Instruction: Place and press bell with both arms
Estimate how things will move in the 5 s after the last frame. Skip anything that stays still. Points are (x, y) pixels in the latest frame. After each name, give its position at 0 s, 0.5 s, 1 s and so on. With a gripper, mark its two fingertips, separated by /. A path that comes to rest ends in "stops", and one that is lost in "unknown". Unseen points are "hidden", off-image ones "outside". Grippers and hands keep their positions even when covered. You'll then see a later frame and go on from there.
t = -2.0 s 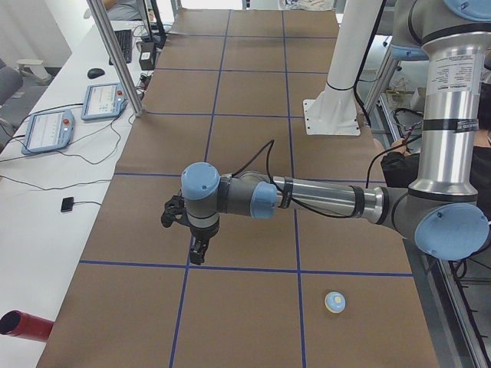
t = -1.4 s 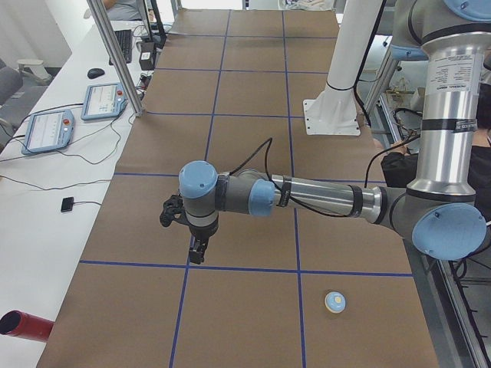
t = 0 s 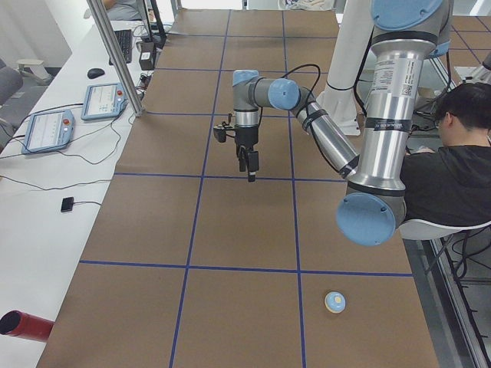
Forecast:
robot's left gripper: (250, 182)/(242, 172) (283, 198)/(266, 195) (310, 222)/(285, 224) (328, 243)/(301, 247) (334, 276)/(307, 277) (337, 284)/(310, 284) (341, 286)/(314, 286) (344, 293)/(318, 292) (349, 297)/(322, 295) (350, 304)/(324, 303) (351, 309)/(326, 308)

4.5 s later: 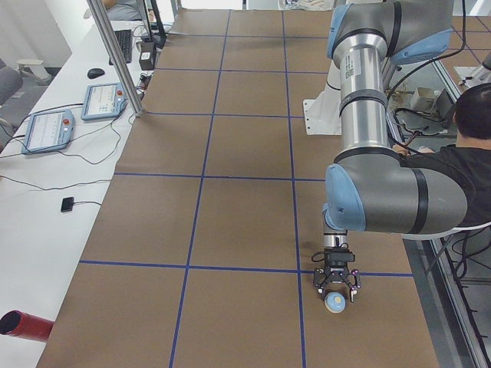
small blue bell: (335, 302) (339, 303) (343, 303) (349, 285) (358, 251) (317, 233) (274, 216) (234, 195) (206, 160) (189, 129) (197, 112)
robot's left gripper: (350, 304)/(324, 303) (351, 309)/(326, 308) (352, 313)/(333, 311) (361, 295)/(341, 295) (370, 254)/(350, 256) (353, 241)/(333, 242) (291, 226)/(275, 224) (233, 207)/(224, 201) (193, 164)/(192, 156) (183, 134)/(187, 124) (192, 116)/(197, 106)

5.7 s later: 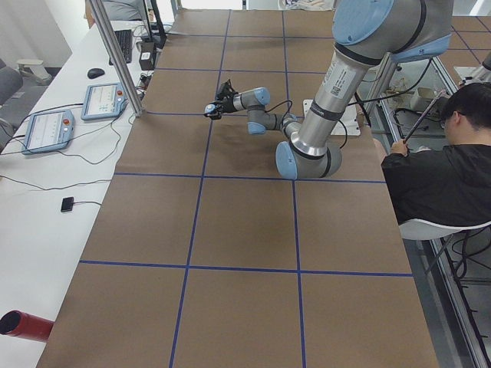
robot's left gripper: (206, 116)/(210, 107) (207, 112)/(211, 104) (207, 112)/(212, 105) (208, 113)/(212, 106) (208, 114)/(213, 107) (209, 113)/(215, 103) (198, 104)/(207, 94) (173, 116)/(184, 105) (153, 158)/(166, 146) (137, 191)/(153, 175) (153, 218)/(170, 200)
robot's right gripper: (244, 6)/(243, 0) (244, 6)/(243, 0) (244, 6)/(243, 0) (244, 6)/(243, 0) (244, 6)/(243, 0) (244, 6)/(243, 0) (242, 6)/(240, 1) (240, 9)/(238, 3) (226, 20)/(225, 14) (219, 36)/(219, 30) (220, 52)/(220, 45)

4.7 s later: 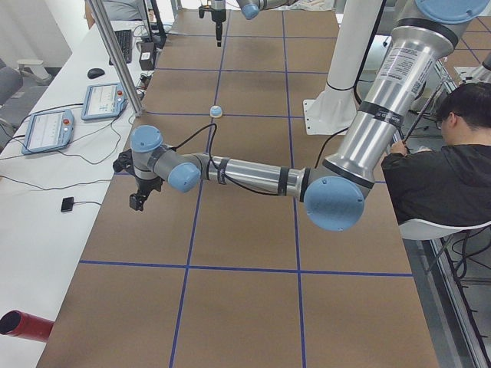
robot's left gripper: (140, 207)/(157, 190) (173, 221)/(189, 203) (195, 227)/(211, 208) (197, 229)/(213, 210) (197, 230)/(213, 210) stops
robot's right gripper: (219, 45)/(219, 38) (219, 58)/(219, 51) (211, 79)/(213, 72) (212, 92)/(212, 90) (213, 100)/(213, 100) (214, 103)/(214, 103) stops

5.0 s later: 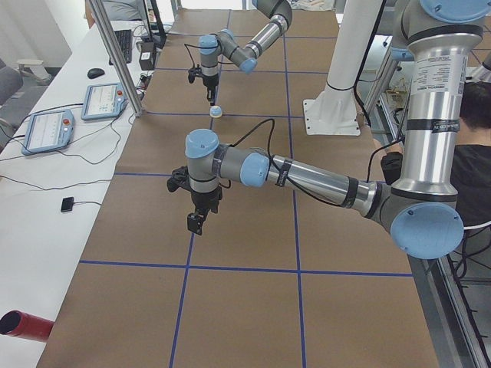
robot's left gripper: (199, 233)/(214, 214) (200, 233)/(215, 213) (203, 241)/(219, 221) (214, 254)/(227, 230) (219, 260)/(231, 234) (225, 265)/(235, 239) (232, 273)/(241, 247) stops
robot's right gripper: (212, 105)/(212, 105) (212, 87)/(212, 84) (221, 50)/(221, 43) (230, 19)/(228, 12) (242, 7)/(241, 0) (250, 6)/outside stops

